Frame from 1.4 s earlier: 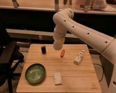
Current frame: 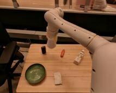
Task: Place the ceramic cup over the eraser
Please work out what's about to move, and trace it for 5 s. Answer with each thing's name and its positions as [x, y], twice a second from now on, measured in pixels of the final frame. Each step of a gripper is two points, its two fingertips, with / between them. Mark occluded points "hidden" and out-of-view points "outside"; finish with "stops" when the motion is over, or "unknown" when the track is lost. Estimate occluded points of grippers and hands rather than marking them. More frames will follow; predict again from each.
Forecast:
white ceramic cup: [52, 43] [50, 43] [48, 43] [46, 43] [45, 44] [44, 45] [44, 46] [44, 46] [44, 47] stops
robot's right gripper: [52, 41]/[51, 41] [50, 41]/[50, 41] [49, 41]/[48, 41] [47, 42]/[47, 41] [45, 43]/[44, 42] [45, 44]/[44, 43] [45, 44]/[44, 44] [45, 45]/[44, 44] [44, 45]/[44, 45] [44, 45]/[44, 45] [45, 46]/[43, 45]

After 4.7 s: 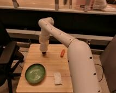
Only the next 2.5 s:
white ceramic cup: [44, 47] [44, 47] [44, 48] [44, 48] [44, 50] [44, 52]
robot's right gripper: [45, 46]/[43, 45] [46, 47]/[42, 44] [47, 48]/[41, 43] stops

